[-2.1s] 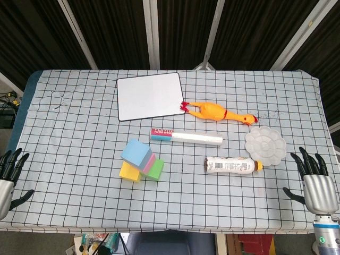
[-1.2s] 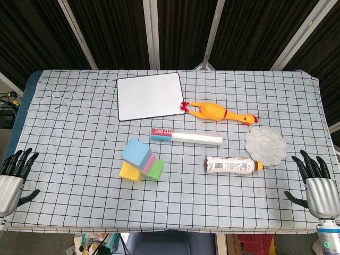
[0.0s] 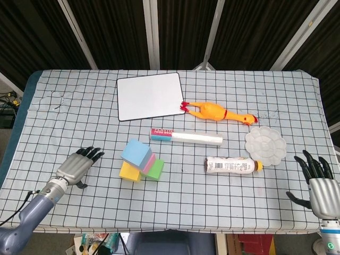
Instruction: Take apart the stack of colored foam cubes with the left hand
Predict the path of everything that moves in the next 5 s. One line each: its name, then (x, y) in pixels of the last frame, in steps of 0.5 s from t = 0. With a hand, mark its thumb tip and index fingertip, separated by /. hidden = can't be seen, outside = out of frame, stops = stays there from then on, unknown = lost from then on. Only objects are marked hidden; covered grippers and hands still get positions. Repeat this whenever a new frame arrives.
yellow foam cube: (131, 171) (131, 171) (135, 171) (140, 171) (142, 171) (141, 172) (129, 163) (104, 150) (82, 147) (80, 149) (79, 148)
blue foam cube: (137, 154) (137, 154) (143, 155) (152, 157) (161, 159) (170, 163) stops
pink foam cube: (143, 161) (143, 161) (149, 163) (156, 164) (164, 166) (172, 171) stops
green foam cube: (153, 169) (153, 169) (158, 171) (164, 173) (170, 177) (176, 183) stops
left robot hand: (87, 185)/(104, 153) (104, 185)/(120, 155) (116, 183)/(132, 155) (124, 180)/(141, 151) (132, 181)/(150, 152) (136, 183)/(155, 157) (124, 174)/(142, 147) (100, 162)/(116, 134) (82, 160)/(95, 130) (94, 162)/(107, 128) (129, 159)/(144, 125)
right robot hand: (287, 192)/(295, 157) (287, 192)/(295, 156) (286, 191)/(294, 156) (285, 192)/(293, 156) (283, 192)/(289, 157) (281, 193)/(286, 158) (280, 193)/(285, 158) (280, 194)/(284, 159) (278, 195)/(282, 159) stops

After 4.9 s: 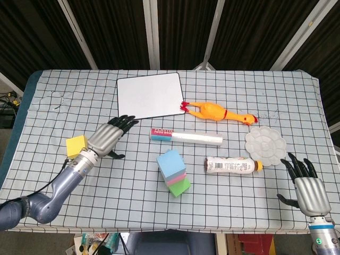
blue foam cube: (171, 165) (171, 165) (171, 165) (171, 165) (169, 166) (168, 168) (142, 165) (120, 189) stops
pink foam cube: (173, 173) (173, 173) (173, 173) (173, 173) (172, 174) (171, 174) (157, 177) (143, 180) stops
blue foam cube: (171, 160) (171, 160) (171, 160) (171, 160) (168, 161) (162, 159) (142, 142) (117, 120) (115, 119) (124, 115) (120, 112)
left robot hand: (124, 156)/(138, 122) (147, 171)/(167, 141) (154, 172)/(174, 143) (159, 173)/(178, 145) (158, 174)/(173, 150) (153, 170)/(170, 150) (131, 152)/(147, 131) (109, 132)/(120, 110) (106, 129)/(116, 108) (115, 134)/(127, 105) (105, 147)/(113, 113)

